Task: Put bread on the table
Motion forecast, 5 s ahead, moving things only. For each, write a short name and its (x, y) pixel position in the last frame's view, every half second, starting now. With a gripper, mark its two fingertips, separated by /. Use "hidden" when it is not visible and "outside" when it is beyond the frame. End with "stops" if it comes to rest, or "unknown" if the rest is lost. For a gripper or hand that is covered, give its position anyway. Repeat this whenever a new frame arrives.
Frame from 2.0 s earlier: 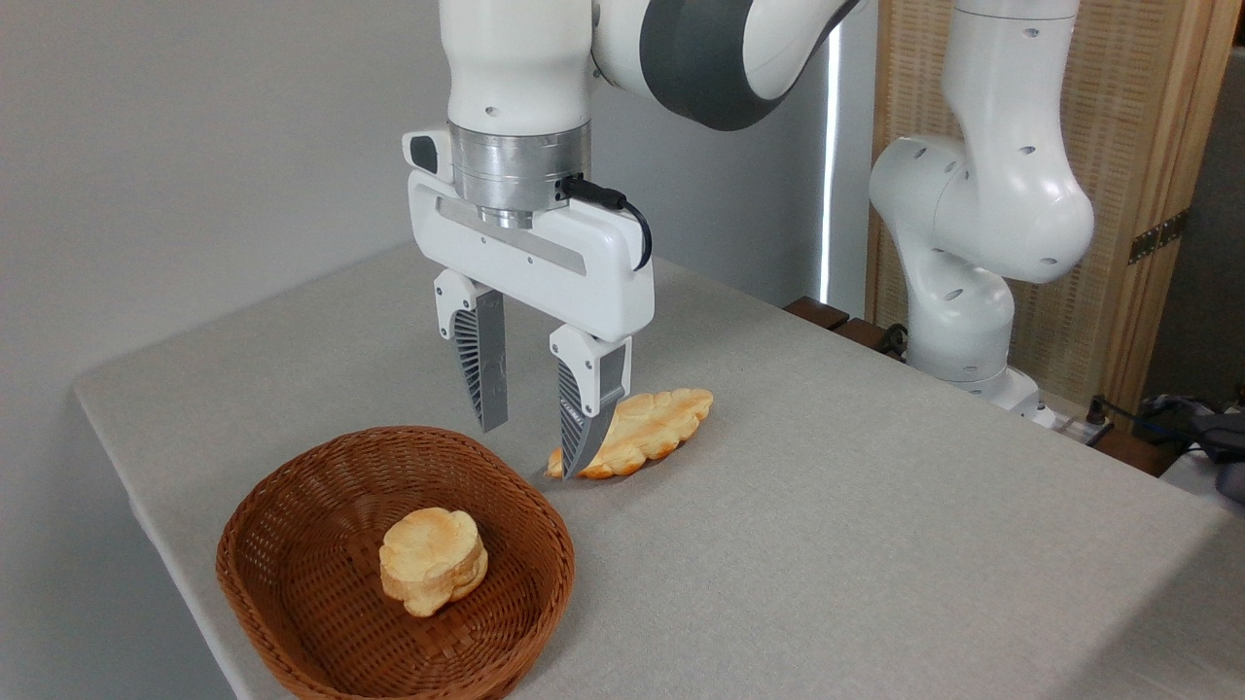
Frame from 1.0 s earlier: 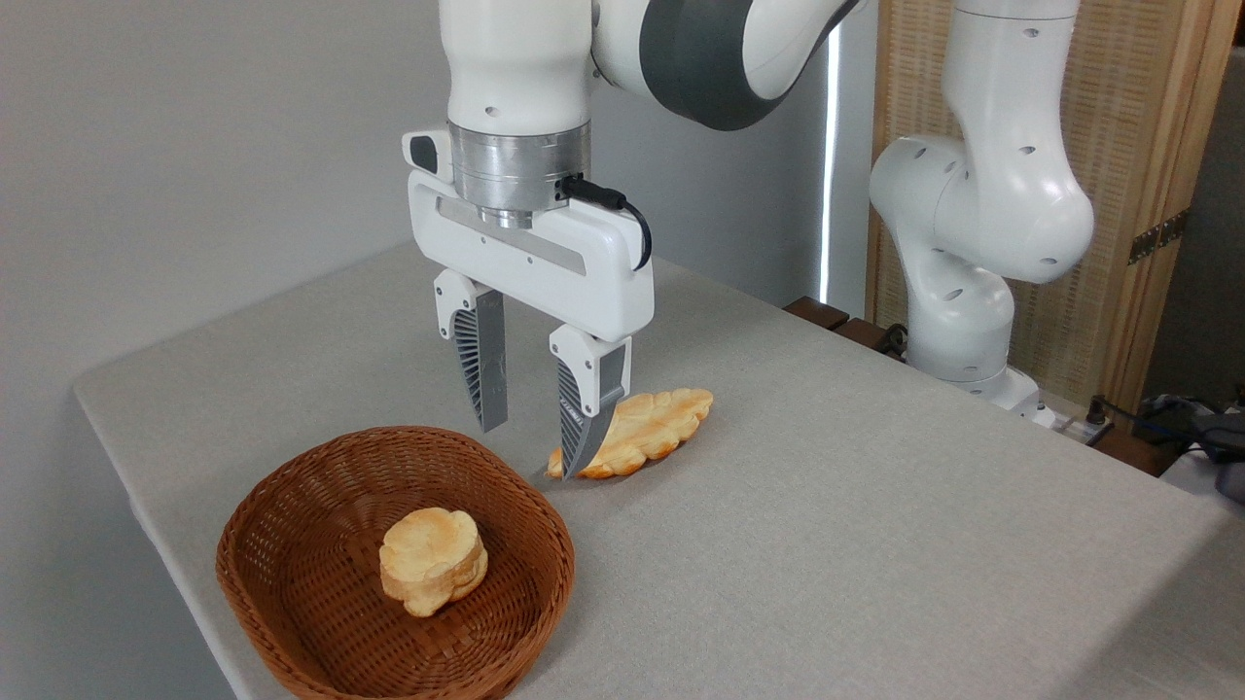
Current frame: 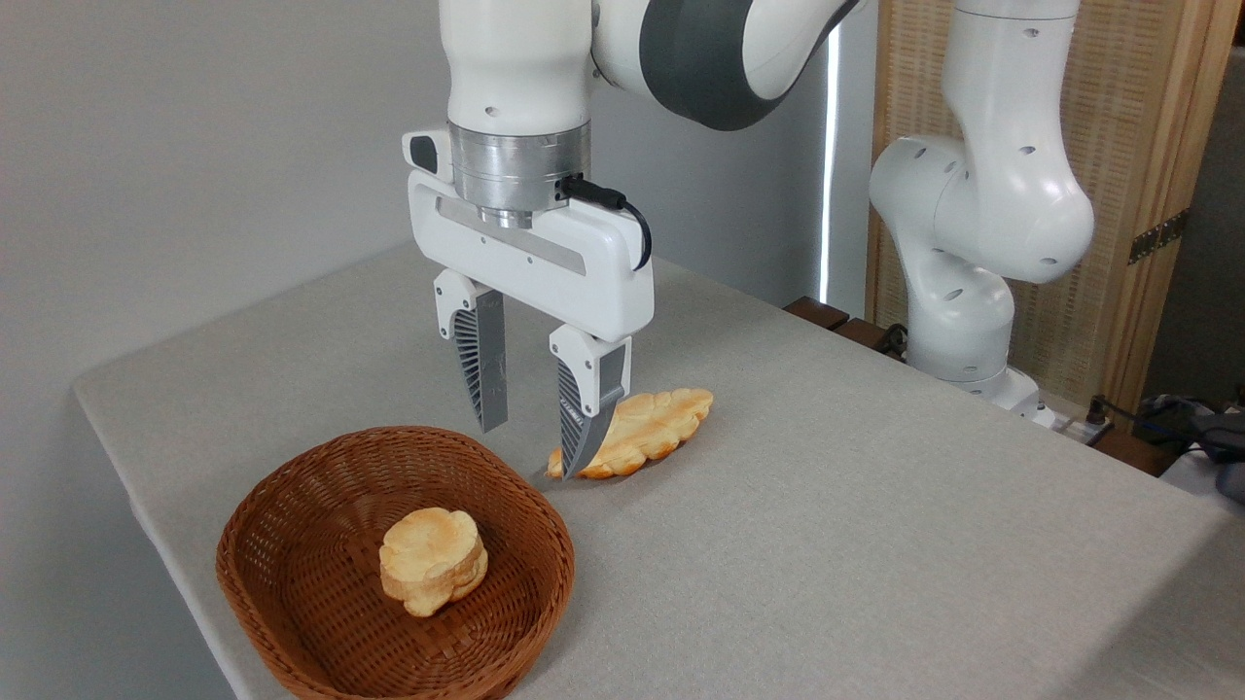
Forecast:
round golden bread roll: (432, 560) (432, 560) (432, 560) (432, 560) (432, 560) (432, 560) (426, 562) (425, 559) (423, 557) (422, 554) (505, 501)
robot gripper: (494, 428)/(578, 471) (494, 428)/(578, 471) (476, 433)/(555, 478) (457, 437)/(533, 486) (408, 480)/(473, 533) (405, 506)/(465, 556) (393, 521)/(449, 572) (393, 520)/(444, 570) (393, 519)/(439, 569) (393, 517)/(434, 568) (472, 471)/(515, 509)

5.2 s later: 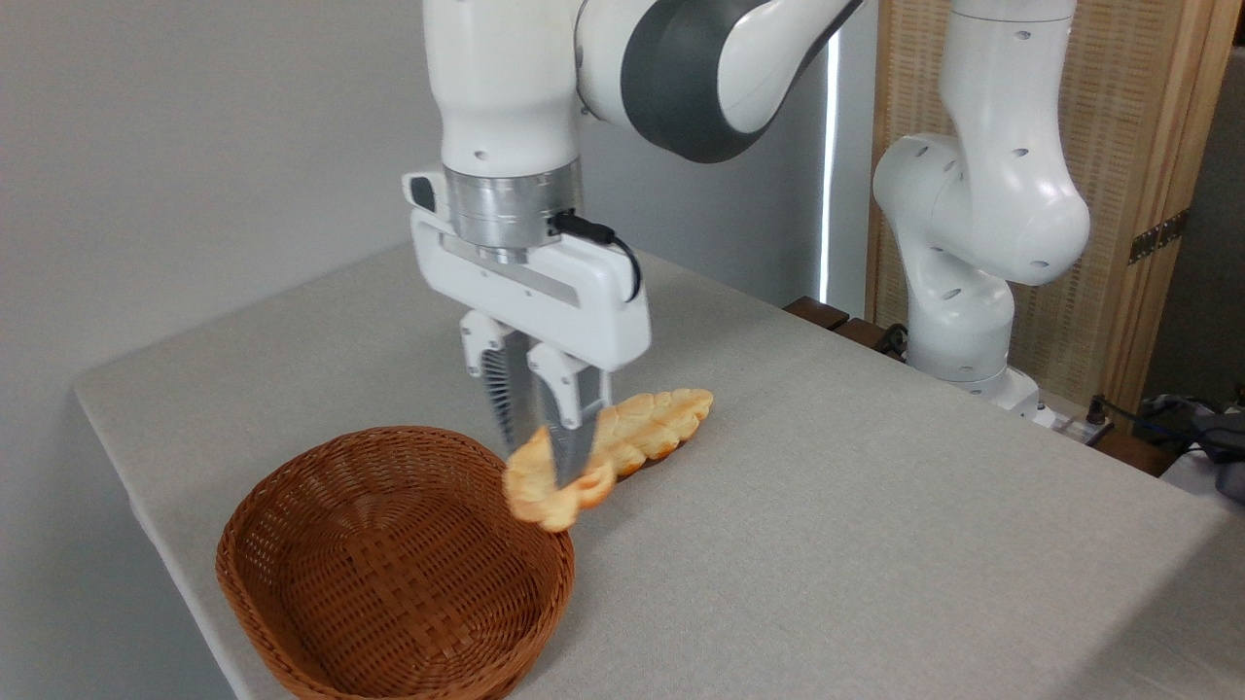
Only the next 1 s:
round golden bread roll: (558, 476) (667, 471) (675, 476)
robot gripper: (523, 451)/(568, 482) (630, 451)/(679, 482) (619, 441)/(683, 482)

